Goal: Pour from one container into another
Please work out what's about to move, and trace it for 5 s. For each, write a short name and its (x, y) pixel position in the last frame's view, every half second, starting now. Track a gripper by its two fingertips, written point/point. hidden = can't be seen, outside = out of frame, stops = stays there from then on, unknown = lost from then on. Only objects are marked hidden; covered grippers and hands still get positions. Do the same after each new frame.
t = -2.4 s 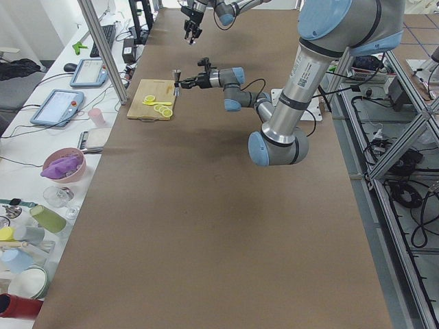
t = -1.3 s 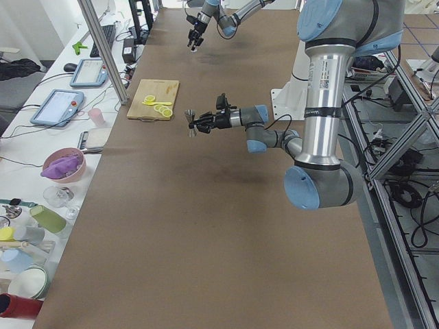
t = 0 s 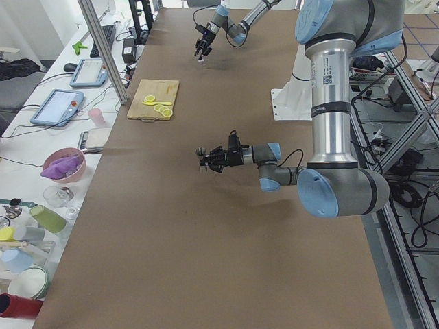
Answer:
steel double jigger: (202, 160) (202, 164) (203, 168) (204, 172) (205, 174) stops
small clear glass: (200, 58) (205, 58) (208, 58) (210, 59) stops
robot's left gripper: (200, 163)/(200, 160) (200, 168)/(201, 165) (201, 172)/(201, 168) (202, 176)/(202, 172) (203, 177)/(203, 174) (203, 178)/(204, 174) (205, 177)/(205, 174) (205, 177)/(205, 174) (205, 176)/(205, 172) (206, 180)/(207, 168) (207, 181)/(209, 166)
robot's right gripper: (200, 60)/(196, 57) (204, 61)/(200, 58) (210, 61)/(205, 59) (212, 61)/(207, 59) (212, 62)/(207, 59) (211, 62)/(206, 59) (213, 62)/(205, 58) (215, 58)/(205, 54) (214, 45)/(205, 40) (213, 31)/(206, 26) (212, 22)/(207, 18)

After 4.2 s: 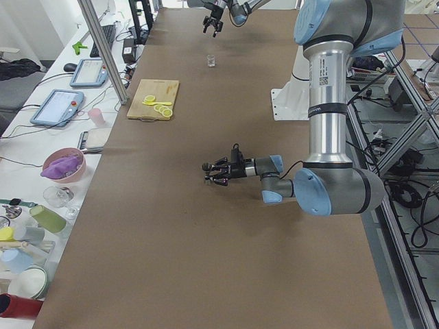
robot's left gripper: (205, 177)/(206, 171) (207, 181)/(208, 166) (207, 180)/(209, 165) (207, 178)/(209, 162) (207, 177)/(209, 161) (206, 174)/(208, 157) (203, 155)/(207, 140) (196, 137)/(202, 123) (188, 124)/(195, 112) (179, 119)/(186, 108) (168, 114)/(177, 104)
robot's right gripper: (214, 39)/(205, 35) (213, 27)/(206, 23) (211, 21)/(207, 17) (210, 21)/(210, 17) (211, 23)/(212, 16) (210, 19)/(210, 12) (209, 17)/(209, 11) (210, 17)/(210, 10) (212, 15)/(213, 9) (212, 10)/(214, 4) (214, 5)/(216, 1)

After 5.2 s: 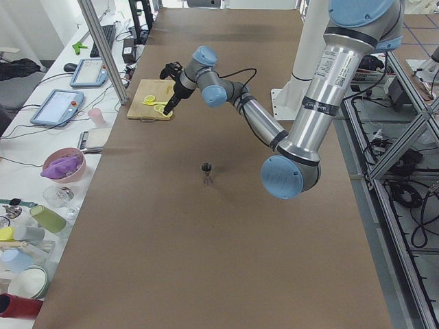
robot's left gripper: (165, 114)/(175, 104) (156, 122)/(167, 109) (143, 146)/(156, 131) (163, 195)/(173, 174) (198, 238)/(202, 211) (197, 236)/(201, 210) (192, 231)/(194, 205) (192, 235)/(195, 208) (194, 238)/(196, 211) stops
robot's right gripper: (214, 5)/(216, 0) (213, 7)/(214, 2) (210, 10)/(211, 5) (209, 11)/(209, 6) (208, 13)/(209, 7) (208, 12)/(209, 6) (208, 9)/(209, 3) stops

